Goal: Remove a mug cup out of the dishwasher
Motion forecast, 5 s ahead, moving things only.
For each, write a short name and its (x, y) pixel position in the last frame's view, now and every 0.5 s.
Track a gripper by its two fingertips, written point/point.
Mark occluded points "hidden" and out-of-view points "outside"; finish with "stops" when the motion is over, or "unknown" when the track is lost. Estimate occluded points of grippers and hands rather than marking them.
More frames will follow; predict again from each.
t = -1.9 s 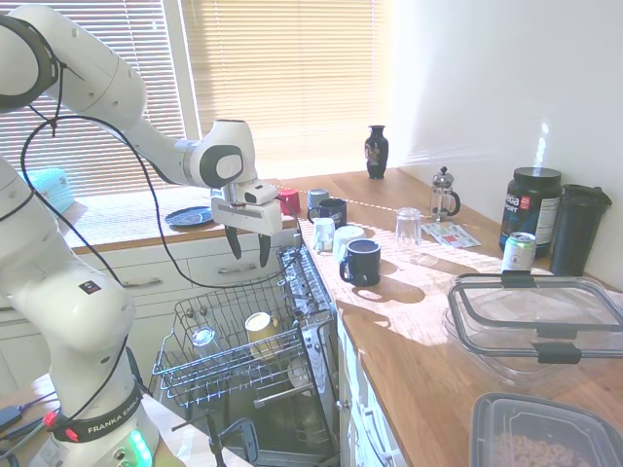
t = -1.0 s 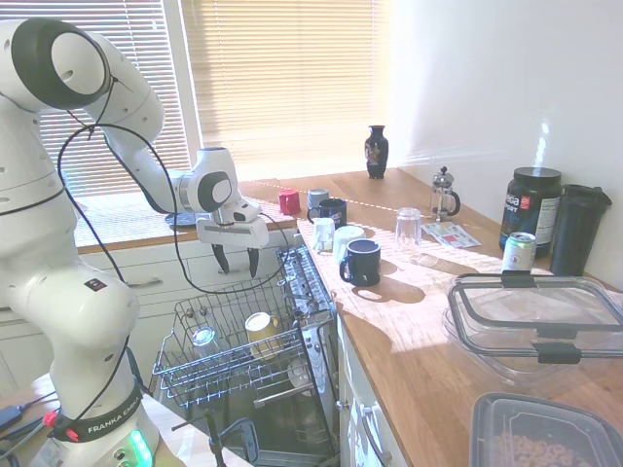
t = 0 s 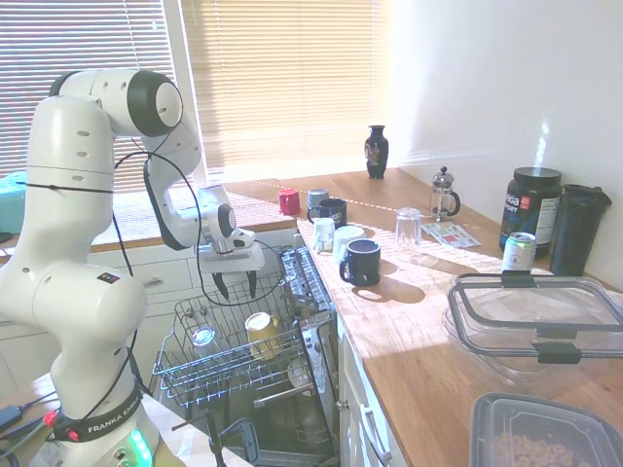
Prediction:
gripper: (252, 296)/(228, 297) (262, 305)/(238, 307) (268, 313)/(245, 315) (272, 313)/(249, 315) (273, 310)/(250, 313) (281, 322)/(258, 325) (282, 322)/(259, 326) (280, 324)/(260, 327) (274, 326)/(266, 328) stops

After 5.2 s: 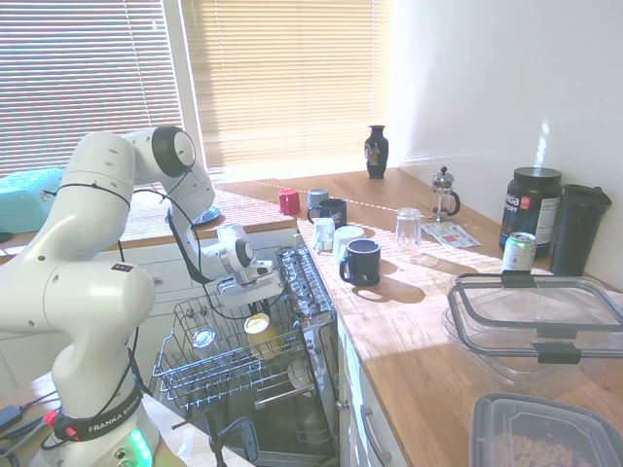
yellow mug: (263, 337) (260, 333) (256, 322) (252, 309) (251, 292) (254, 256) (267, 231) (281, 220) (294, 220) (302, 221) (308, 220)
gripper: (267, 326)/(265, 326) (264, 322)/(262, 323) (261, 313)/(258, 313) (257, 300)/(255, 301) (254, 274)/(252, 275) (260, 247)/(258, 248) (273, 222)/(271, 223) (288, 212)/(286, 213) (301, 211)/(299, 212) (309, 213)/(307, 214) (317, 213)/(315, 214)

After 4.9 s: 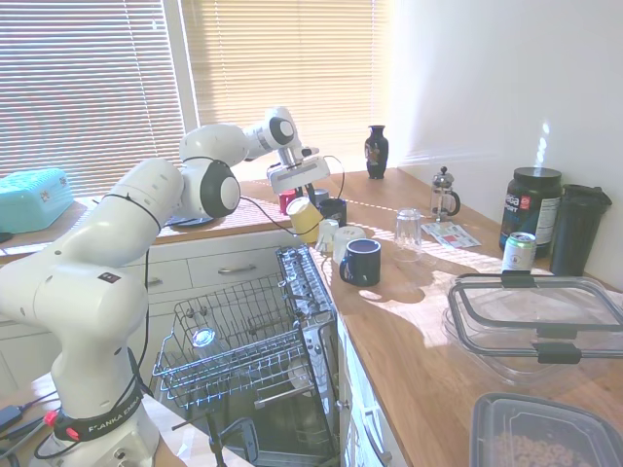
yellow mug: (307, 220) (312, 219) (316, 218) (321, 217) (325, 216) (327, 215) stops
black mug with white print: (331, 213) (336, 213) (341, 212) (346, 212) (350, 211) (352, 211) stops
gripper: (315, 212)/(313, 213) (318, 214)/(316, 214) (324, 212)/(322, 213) (332, 211)/(329, 212) (337, 210)/(335, 210) (339, 210)/(337, 210) (340, 209)/(336, 210) (348, 199)/(334, 201) (349, 158)/(328, 163) (343, 127)/(321, 133) (346, 128)/(323, 133)

